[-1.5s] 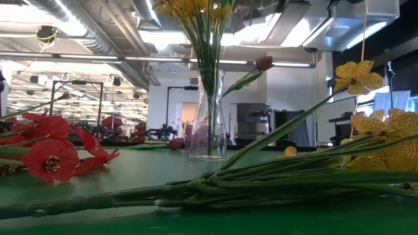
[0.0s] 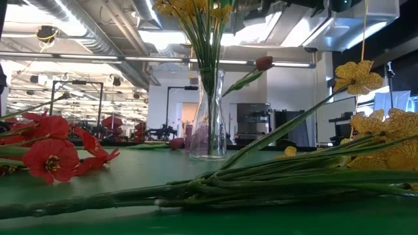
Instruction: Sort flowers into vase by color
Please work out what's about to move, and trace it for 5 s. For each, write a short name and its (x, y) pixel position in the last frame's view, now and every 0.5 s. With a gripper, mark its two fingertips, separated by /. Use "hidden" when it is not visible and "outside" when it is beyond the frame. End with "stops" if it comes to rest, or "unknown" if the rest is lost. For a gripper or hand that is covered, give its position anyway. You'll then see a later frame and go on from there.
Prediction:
red flower bunch: hidden hidden hidden (185, 26) (194, 50) (197, 42) (197, 44) (198, 46) (200, 51) (206, 67) (211, 73)
robot's left gripper: outside outside (188, 1)/(188, 1) (187, 41)/(187, 41) (196, 75)/(196, 75) (198, 66)/(198, 66) (200, 78)/(200, 78) (199, 71)/(199, 70) (199, 77)/(199, 77) (198, 87)/(200, 86) (190, 85)/(198, 82)
robot's right gripper: outside outside outside outside outside outside outside outside outside/(264, 1) stops

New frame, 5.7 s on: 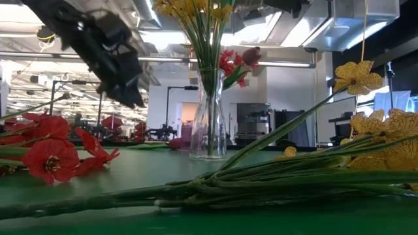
red tulip: (155, 145) (155, 145) (155, 145) (151, 96) (160, 39) (184, 50) (192, 67) (195, 76) (191, 85) (185, 96) (166, 100)
robot's left gripper: (135, 107)/(143, 105) (138, 141)/(145, 140) (136, 150)/(139, 152) (142, 115)/(142, 115) (162, 27)/(162, 27) (184, 37)/(184, 37) (196, 56)/(196, 56) (196, 63)/(197, 62) (195, 70)/(199, 66) (164, 45)/(170, 40) (136, 11)/outside

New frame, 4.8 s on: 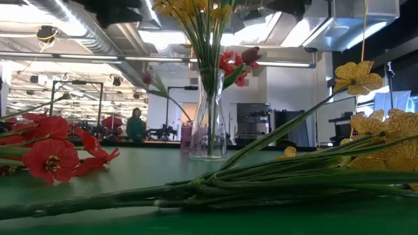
robot's left gripper: (143, 19)/(142, 6) outside outside outside outside outside outside outside outside outside outside
robot's right gripper: outside/(267, 6) outside outside outside outside outside outside outside outside outside outside

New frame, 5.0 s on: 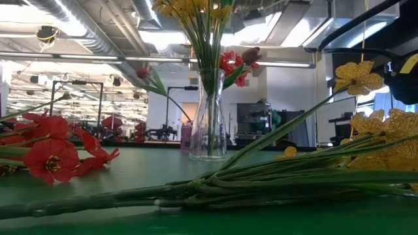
flower stem with broad green leaves: hidden hidden hidden (319, 16) hidden hidden hidden (238, 16) (237, 19) (235, 23) (238, 40)
robot's right gripper: outside outside (387, 32)/(387, 33) outside outside outside outside outside outside outside/(230, 1) outside

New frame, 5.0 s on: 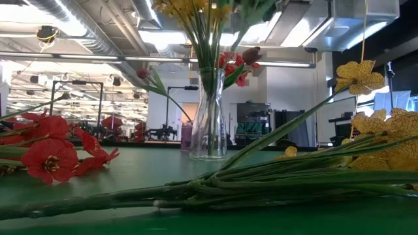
yellow flower bunch with thick stem: (294, 166) (294, 166) (294, 166) (294, 166) (294, 166) (296, 160) (304, 97) hidden hidden hidden hidden
robot's left gripper: outside outside outside outside (156, 173)/(132, 194) (164, 201)/(155, 223) (174, 84)/(174, 84) outside outside outside outside

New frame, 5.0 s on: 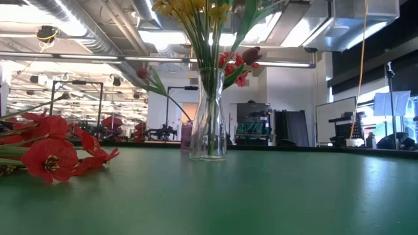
clear glass vase: (209, 116) (209, 116) (209, 116) (209, 116) (209, 116) (209, 116) (209, 116) (209, 116) (222, 117) (237, 117) (234, 117)
yellow flower bunch: (203, 44) (203, 44) (203, 44) (203, 44) (203, 44) (203, 45) (202, 45) (202, 46) (212, 48) (221, 50) (220, 50)
flower stem with broad green leaves: (237, 43) (237, 43) (237, 43) (237, 43) (237, 43) (234, 42) (218, 39) (209, 38) (217, 39) (224, 42) (223, 42)
yellow flower bunch with thick stem: hidden hidden hidden (296, 8) (288, 14) (270, 14) (243, 12) (230, 14) (234, 26) (242, 39) (240, 42)
robot's right gripper: outside outside outside outside outside outside outside (228, 4)/(228, 4) (229, 35)/(229, 36) (235, 59)/(235, 59) (237, 51)/(235, 60)

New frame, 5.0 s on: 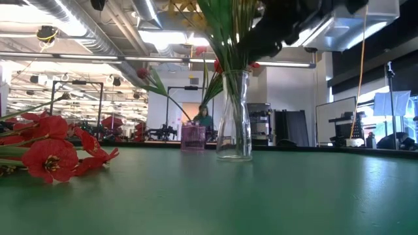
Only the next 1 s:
robot's right gripper: (237, 51)/(235, 60) (247, 43)/(245, 54) (256, 34)/(254, 47)

